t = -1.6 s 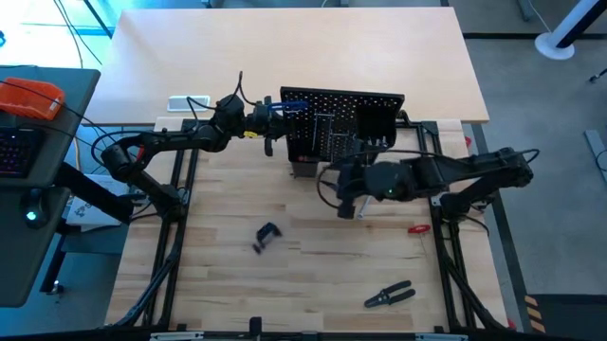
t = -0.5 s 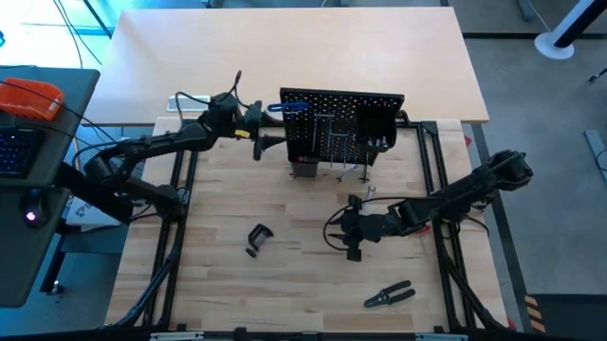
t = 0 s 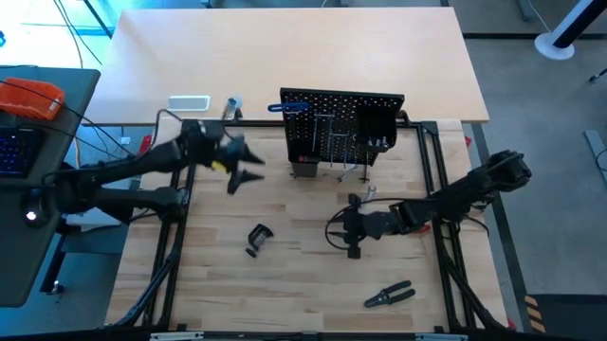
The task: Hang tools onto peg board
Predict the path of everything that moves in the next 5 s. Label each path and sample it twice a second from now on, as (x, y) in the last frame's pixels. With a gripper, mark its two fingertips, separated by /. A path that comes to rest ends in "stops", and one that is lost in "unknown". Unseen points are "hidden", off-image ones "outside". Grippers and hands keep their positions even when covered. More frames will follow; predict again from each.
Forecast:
black clamp: (259, 240) (259, 240) (259, 240) (263, 238) (273, 228) (283, 219) (291, 199) (299, 184) (309, 193) (319, 201) (321, 203)
robot's left gripper: (265, 162)/(264, 175) (256, 207)/(257, 220) (255, 219)/(258, 232) (261, 227)/(263, 237) (276, 221)/(277, 225) (289, 212)/(289, 216) (288, 186)/(290, 191) (304, 176)/(305, 181) (324, 193)/(324, 197) (326, 194)/(326, 198) (335, 197)/(334, 200)
robot's right gripper: (327, 233)/(328, 223) (325, 235)/(325, 226) (323, 235)/(323, 226) (323, 235)/(323, 226) (322, 233)/(323, 224) (331, 216)/(334, 207) (350, 195)/(356, 187) (337, 208)/(341, 198) (334, 208)/(337, 199) (332, 212)/(336, 199) (324, 209)/(327, 198)

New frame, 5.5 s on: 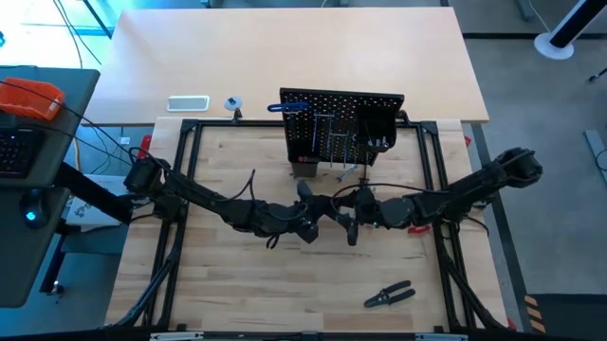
black clamp: (323, 206) (322, 202) (322, 200) (322, 198) (326, 191) (342, 182) (340, 172) (340, 170) (340, 167) stops
robot's left gripper: (334, 197)/(334, 200) (334, 194)/(334, 197) (334, 196)/(334, 199) (334, 194)/(334, 199) (331, 189)/(332, 197) (324, 186)/(325, 196) (307, 179)/(309, 191) (306, 180)/(308, 191) (307, 183)/(308, 195) stops
robot's right gripper: (324, 214)/(327, 204) (327, 213)/(331, 200) (327, 208)/(330, 199) (328, 206)/(330, 200) (333, 198)/(336, 193) (348, 191)/(351, 185) (346, 181)/(349, 176) (346, 178)/(348, 173) (345, 170)/(347, 165) stops

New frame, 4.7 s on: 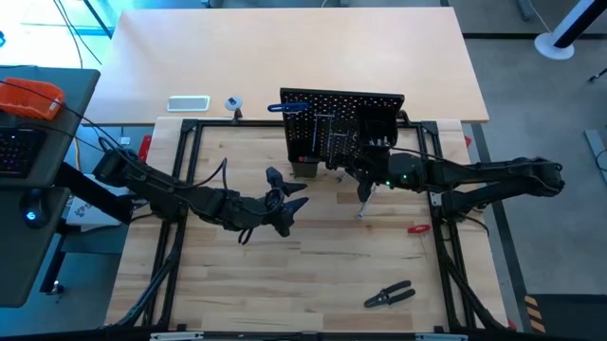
black clamp: (340, 162) (340, 168) (340, 174) (346, 174) (344, 173) (345, 170) stops
robot's left gripper: (307, 184)/(308, 196) (307, 186)/(308, 198) (307, 186)/(308, 198) (306, 187)/(307, 199) (307, 189)/(307, 200) (307, 189)/(307, 200) (308, 190)/(308, 202) (307, 190)/(308, 202) (307, 190)/(307, 202) (307, 191)/(307, 203) (306, 200)/(305, 212)
robot's right gripper: (345, 169)/(348, 164) (345, 168)/(349, 161) (343, 174)/(349, 164) (346, 184)/(351, 174) (348, 180)/(354, 170) (349, 169)/(354, 162) (349, 165)/(354, 159) (348, 171)/(356, 162) (352, 179)/(360, 169) (357, 186)/(365, 176) (367, 213)/(372, 201)

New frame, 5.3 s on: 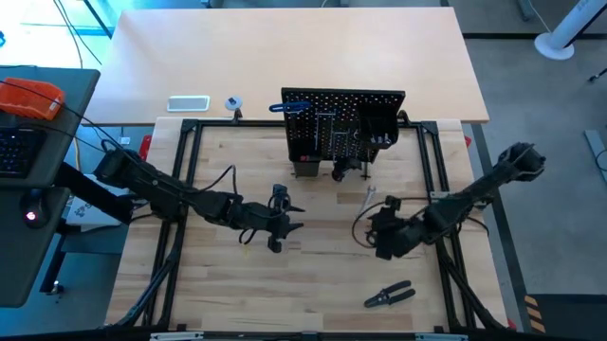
silver wrench: (366, 202) (366, 202) (366, 202) (367, 208) (368, 218) hidden hidden hidden hidden hidden hidden
robot's left gripper: (305, 211)/(304, 223) (299, 215)/(299, 227) (303, 219)/(302, 231) (303, 219)/(303, 231) (303, 219)/(303, 230) (304, 217)/(304, 229) (310, 221)/(309, 232) (321, 229)/(318, 240) (322, 234)/(320, 245) (322, 238)/(319, 248) (319, 240)/(315, 250)
robot's right gripper: (365, 231)/(368, 218) (356, 230)/(361, 218) (356, 223)/(361, 213) (356, 220)/(357, 219) (343, 240)/(343, 240) (340, 245)/(340, 244) (342, 246)/(342, 245) (348, 253)/(348, 242) (358, 240)/(357, 229) (354, 235)/(352, 226) (350, 237)/(349, 229)

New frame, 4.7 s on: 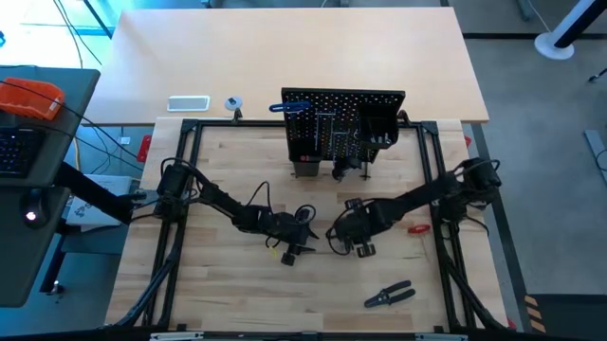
robot's left gripper: (319, 239)/(315, 250) (319, 234)/(317, 245) (323, 222)/(322, 234) (326, 225)/(325, 235) (332, 235)/(331, 243) (331, 237)/(331, 238) stops
robot's right gripper: (352, 235)/(350, 228) (344, 237)/(343, 229) (328, 232)/(329, 225) (349, 223)/(351, 215) (360, 226)/(362, 218) (354, 225)/(355, 217) (347, 217)/(347, 209) (345, 213)/(343, 205) (342, 213)/(339, 206) (343, 213)/(340, 207) (338, 217)/(334, 211)

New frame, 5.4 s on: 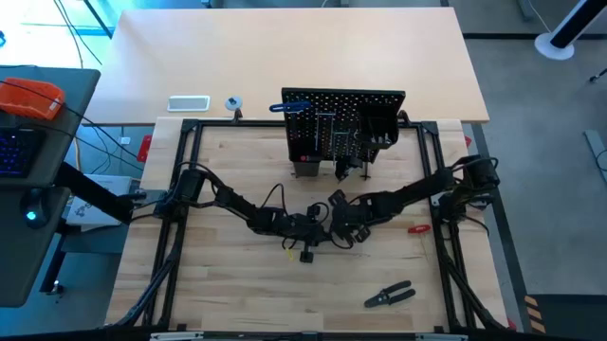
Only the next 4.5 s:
silver wrench: hidden hidden hidden hidden hidden (327, 210) (322, 184) (317, 157) (316, 161) (316, 164)
robot's left gripper: (328, 240)/(328, 241) (328, 240)/(328, 240) (329, 237)/(329, 239) (326, 235)/(325, 241) (313, 220)/(312, 226) (274, 186)/(274, 192) (260, 187)/(261, 193) (264, 192)/(265, 199) stops
robot's right gripper: (338, 220)/(334, 214) (341, 216)/(339, 214) (341, 215)/(341, 214) (340, 215)/(340, 215) (339, 220)/(339, 220) (328, 211)/(328, 211) (315, 176)/(315, 176) (316, 164)/(316, 164) (315, 172)/(315, 172) (318, 169)/(318, 169)

